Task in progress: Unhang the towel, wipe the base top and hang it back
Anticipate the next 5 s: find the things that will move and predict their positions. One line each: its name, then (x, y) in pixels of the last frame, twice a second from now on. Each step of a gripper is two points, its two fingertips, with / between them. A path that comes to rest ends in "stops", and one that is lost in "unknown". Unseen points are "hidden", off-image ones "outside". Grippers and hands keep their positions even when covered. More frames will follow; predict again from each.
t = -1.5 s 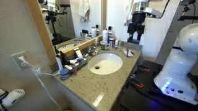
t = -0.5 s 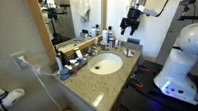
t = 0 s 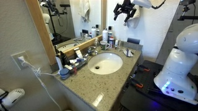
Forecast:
white towel: (133, 10) (133, 10) (133, 10) (133, 10) (133, 10) (133, 10) (133, 10) (133, 10) (132, 7) (128, 6) (118, 12)
gripper: (124, 22)/(115, 20) (127, 7)/(117, 5) outside outside outside outside outside outside outside outside outside

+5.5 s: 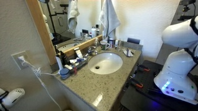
white towel: (109, 19) (97, 31) (94, 45) (99, 57) (105, 69) (105, 76) (102, 83) (95, 87) (90, 86) (88, 83) (91, 82)
gripper: outside (95, 10)/(94, 10) (89, 26)/(88, 26) (91, 43)/(89, 43) (100, 58)/(100, 59) (99, 71)/(99, 71) (93, 82)/(93, 82) (84, 89)/(83, 89) (76, 83)/(76, 84) (77, 78)/(76, 78) (81, 77)/(80, 78)

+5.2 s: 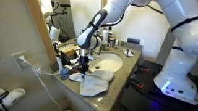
white towel: (93, 82) (102, 80) (107, 82) (112, 84) (108, 86) (100, 87) (96, 85) (96, 83) (99, 82) (102, 80) (104, 81)
gripper: (84, 77)/(84, 78) (94, 77)/(93, 77) (105, 79)/(104, 79) (103, 83)/(102, 83) (97, 87)/(96, 87) (88, 86)/(87, 87) (84, 83)/(84, 83) (84, 80)/(84, 80) (88, 76)/(87, 76) (93, 75)/(92, 75) (96, 76)/(95, 76)

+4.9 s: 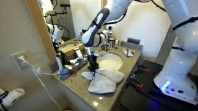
white towel: (104, 80) (105, 82) (104, 84) (105, 80) (105, 76) (103, 65) (103, 44) (109, 20) (118, 5) (126, 1) (133, 1)
gripper: (96, 76)/(95, 76) (96, 78)/(95, 79) (93, 83)/(92, 83) (89, 79)/(88, 79) (98, 69)/(98, 70) (98, 55)/(98, 56) (99, 30)/(99, 31) outside outside outside outside

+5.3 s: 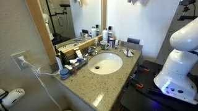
white towel: (137, 0) (138, 0) (138, 1) (137, 1) (134, 1) (135, 1) (136, 1) (135, 1) (136, 1) (139, 3) (139, 4)

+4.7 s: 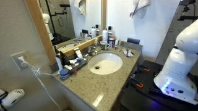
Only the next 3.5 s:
white towel: (140, 3) (139, 5) (137, 7) (137, 8) (136, 9) (135, 10) (134, 10) (133, 10)

